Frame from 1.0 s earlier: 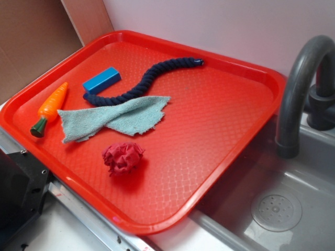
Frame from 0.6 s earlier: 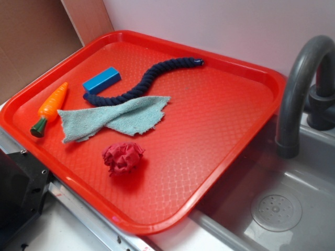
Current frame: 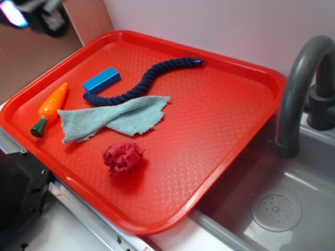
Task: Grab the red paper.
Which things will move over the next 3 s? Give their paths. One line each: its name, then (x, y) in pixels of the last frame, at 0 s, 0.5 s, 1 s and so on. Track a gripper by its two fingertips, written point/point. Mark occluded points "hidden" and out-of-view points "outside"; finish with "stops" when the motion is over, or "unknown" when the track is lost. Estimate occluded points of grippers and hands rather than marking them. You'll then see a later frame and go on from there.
crumpled red paper: (123, 158) (123, 158) (123, 158) (118, 171) (114, 173) (102, 128) (87, 56)
robot's right gripper: (34, 32)/(64, 38) (96, 87)/(123, 98) (123, 134)/(149, 154) (117, 157)/(143, 184) (105, 163)/(131, 192) (109, 164)/(130, 187) (90, 64)/(114, 70)

